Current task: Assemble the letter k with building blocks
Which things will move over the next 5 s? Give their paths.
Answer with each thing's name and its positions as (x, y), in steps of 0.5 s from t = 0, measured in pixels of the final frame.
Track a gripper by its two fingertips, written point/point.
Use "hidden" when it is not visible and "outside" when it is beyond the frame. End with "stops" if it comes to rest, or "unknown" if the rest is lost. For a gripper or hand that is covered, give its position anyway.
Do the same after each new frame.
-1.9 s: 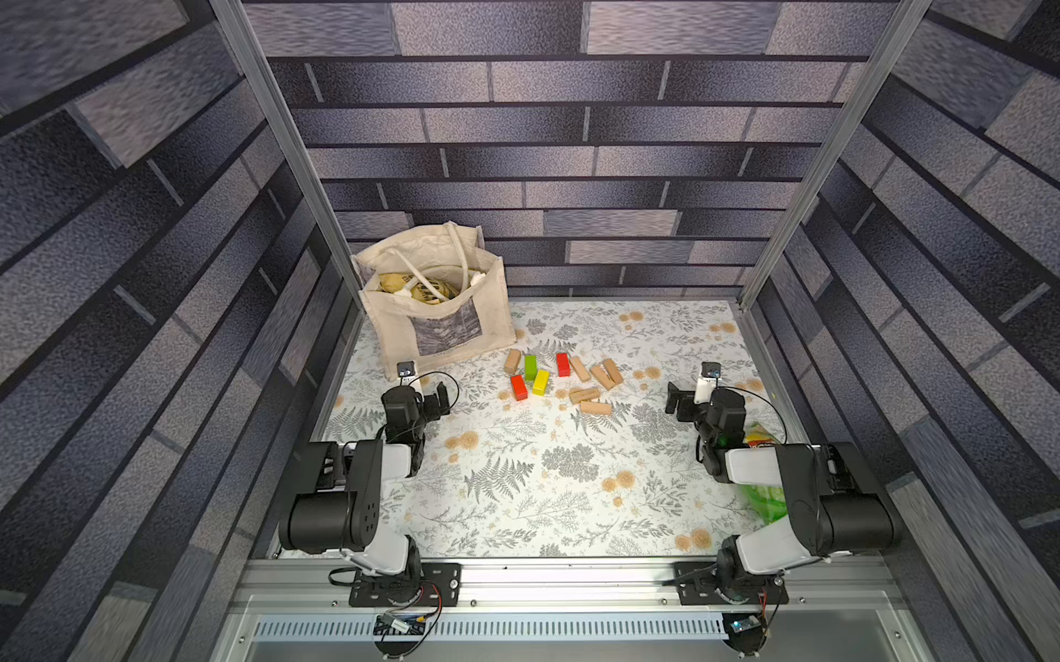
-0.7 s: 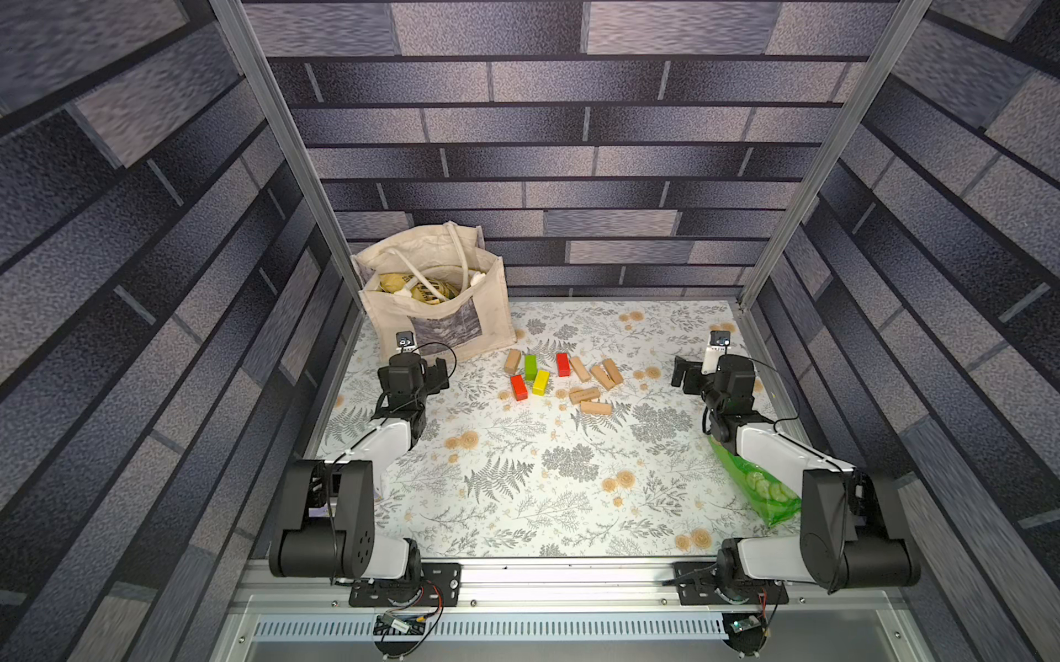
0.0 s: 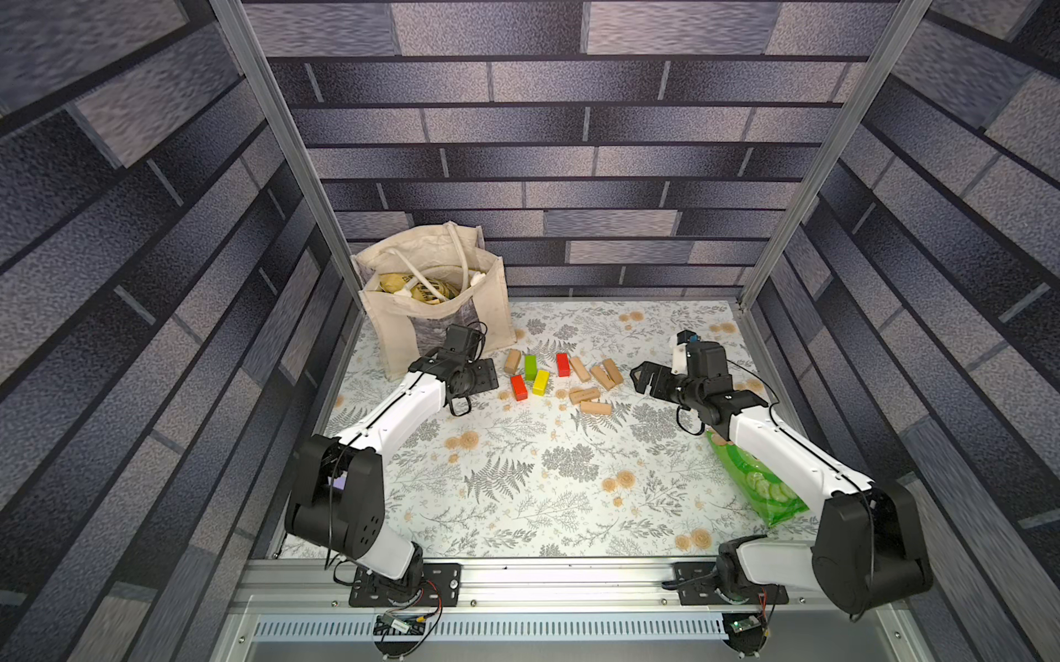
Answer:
red block: (518, 387) (518, 387) (518, 387) (518, 387) (518, 388) (517, 389) (516, 396) (505, 411) stops
robot's left gripper: (458, 385)/(491, 376) (488, 384)/(513, 376) (502, 385)/(524, 379) (506, 387)/(525, 381) (507, 390)/(525, 385) (509, 388)/(520, 385) (510, 390)/(522, 388) (498, 409)/(511, 408) (493, 416)/(506, 414) stops
robot's right gripper: (632, 372)/(666, 382) (601, 381)/(628, 392) (585, 385)/(610, 394) (585, 385)/(609, 393) (581, 400)/(603, 410) (576, 401)/(599, 410) (574, 402)/(597, 411) (561, 413)/(585, 420) stops

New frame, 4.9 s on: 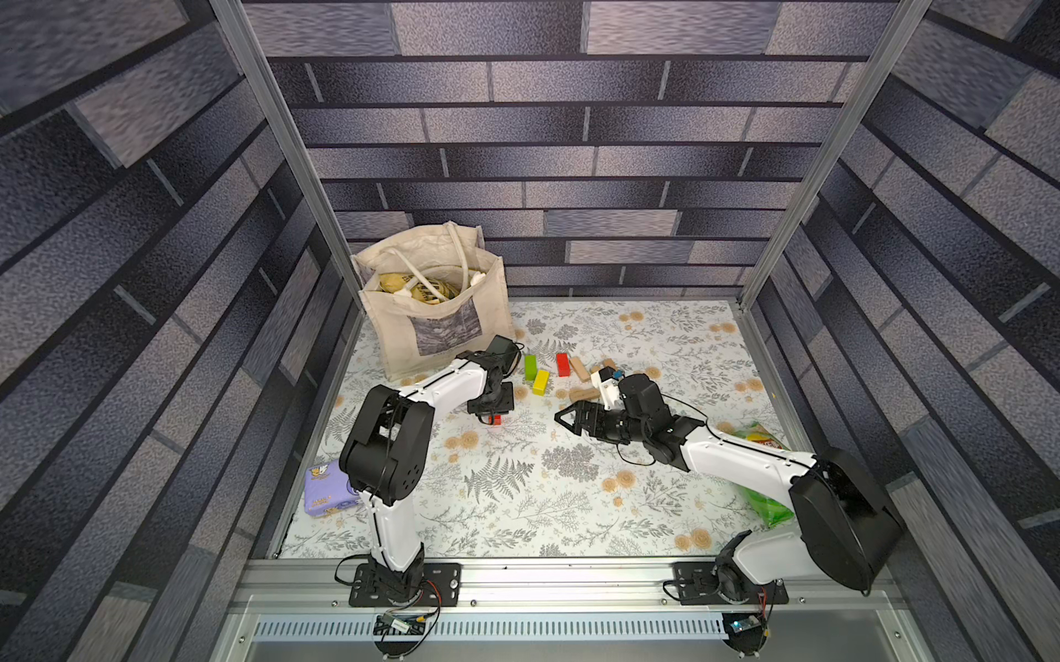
robot's left gripper: (488, 410)/(500, 409) (489, 407)/(501, 405) (491, 405)/(503, 404) (489, 405)/(505, 403) (492, 401)/(509, 400) (515, 381)/(535, 382) (527, 377)/(547, 377) (530, 377)/(551, 377) stops
robot's right gripper: (555, 418)/(580, 425) (553, 416)/(579, 423) (553, 416)/(578, 422) (553, 416)/(578, 422) (553, 416)/(578, 422) (553, 417)/(579, 422) (581, 403)/(608, 411) (583, 392)/(608, 402) stops

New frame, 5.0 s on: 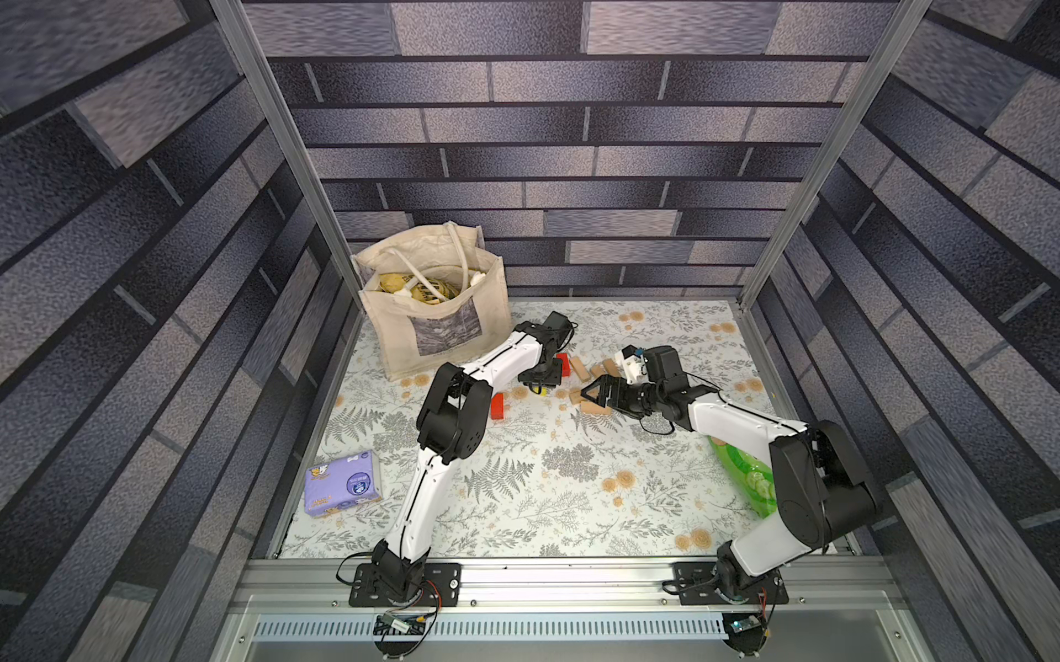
yellow block: (542, 382) (533, 390) (525, 397) (512, 415) (502, 425) stops
robot's left gripper: (536, 383)/(548, 384) (539, 384)/(551, 385) (525, 389)/(537, 390) (502, 419)/(515, 419) (497, 428)/(510, 428) (492, 425)/(505, 424) stops
robot's right gripper: (583, 392)/(608, 402) (584, 393)/(609, 404) (580, 399)/(605, 410) (566, 414)/(591, 424) (557, 420)/(582, 432) stops

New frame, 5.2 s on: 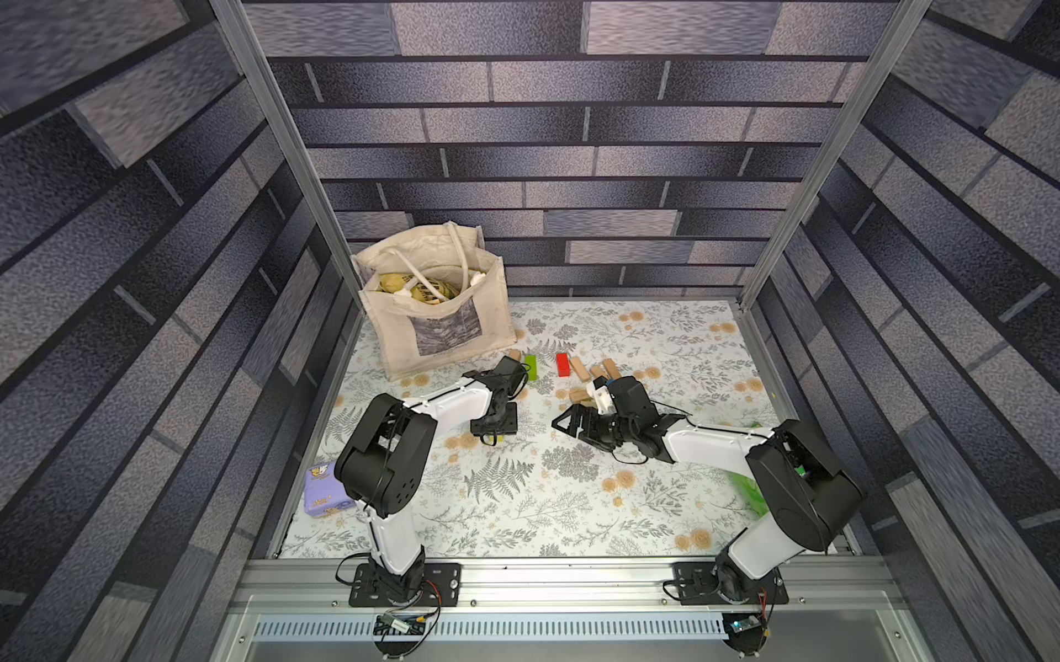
robot's left gripper: (486, 430)/(507, 428) (488, 426)/(509, 425) (488, 427)/(508, 426) (490, 424)/(511, 423) (490, 424)/(511, 423) (490, 424)/(511, 423) (487, 424)/(510, 423) (490, 413)/(515, 412) (510, 364)/(534, 364) (526, 353)/(548, 353) (523, 359)/(542, 358)
robot's right gripper: (552, 424)/(577, 436) (552, 424)/(577, 436) (552, 424)/(577, 436) (552, 424)/(577, 436) (552, 424)/(577, 436) (552, 424)/(577, 436) (552, 424)/(577, 435) (552, 424)/(577, 436) (566, 388)/(590, 401) stops

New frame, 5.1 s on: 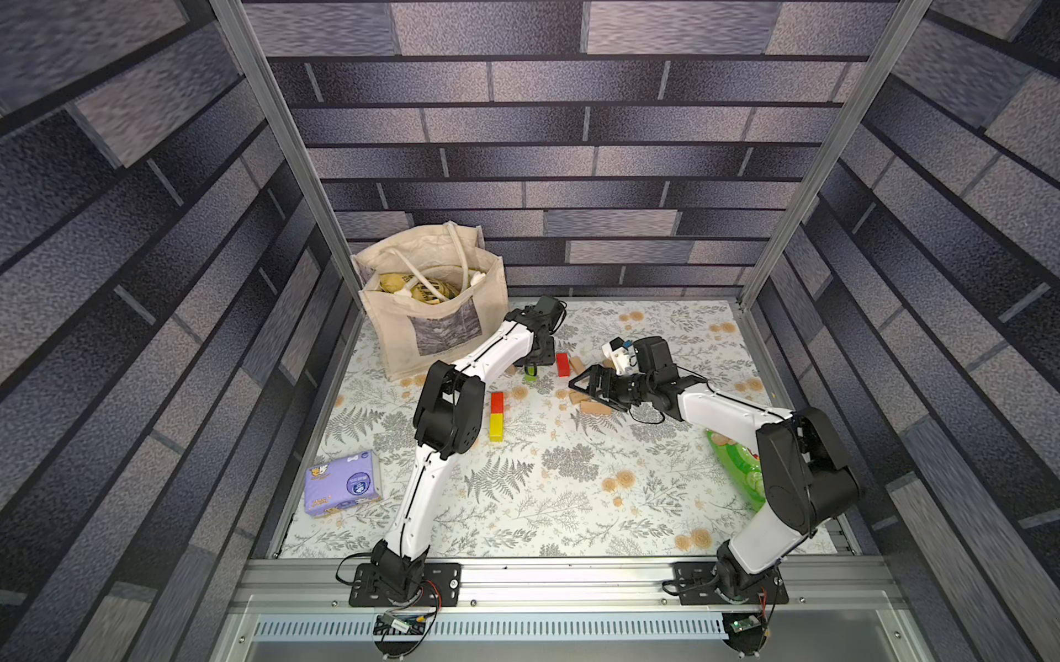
green block: (532, 366) (532, 366) (532, 366) (534, 368) hidden hidden hidden hidden hidden (496, 486) (497, 484)
robot's left gripper: (522, 359)/(541, 358) (522, 368)/(540, 367) (524, 369)/(537, 368) (527, 370)/(538, 370) (532, 365)/(545, 366) (519, 405)/(532, 407) (498, 445)/(512, 447) (485, 467)/(501, 468) (482, 477)/(498, 478) (481, 471)/(499, 470) (485, 480)/(511, 483)
robot's right gripper: (571, 384)/(593, 396) (572, 385)/(594, 397) (572, 387)/(594, 400) (573, 392)/(595, 405) (576, 399)/(598, 413) (572, 420)/(595, 433) (561, 438)/(586, 448) (547, 456)/(574, 463) stops

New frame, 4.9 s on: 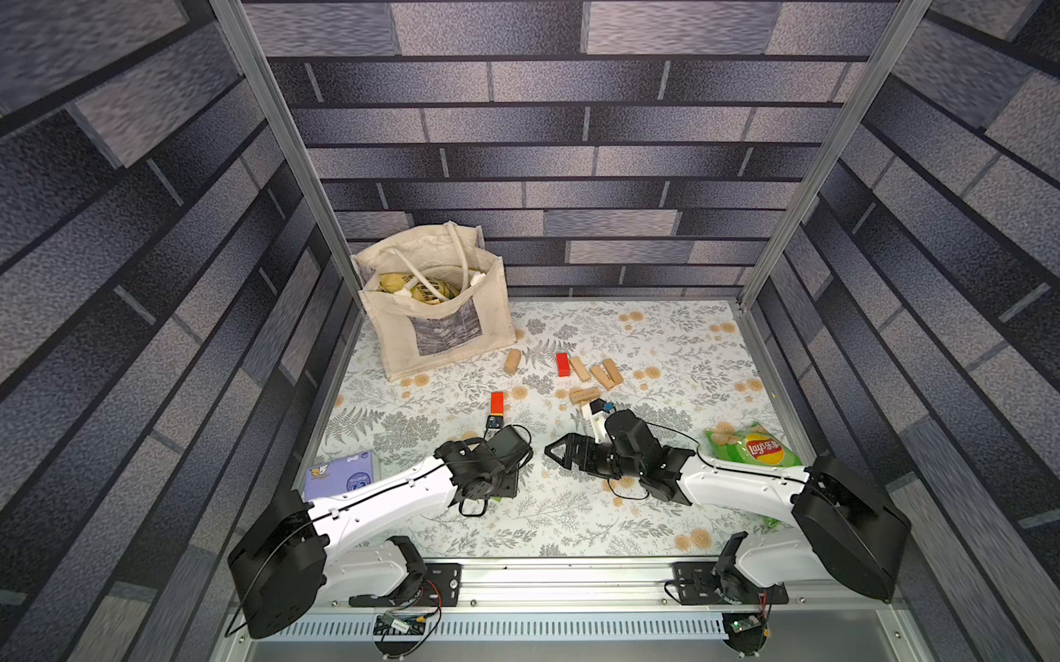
green block: (497, 485) (496, 483) (496, 482) (495, 480) (490, 475) (491, 473) (494, 471) stops
robot's left gripper: (486, 477)/(512, 479) (489, 479)/(511, 484) (494, 480)/(507, 483) (490, 475)/(504, 477) (482, 468)/(496, 468) (482, 467)/(496, 467) (488, 463)/(502, 463) stops

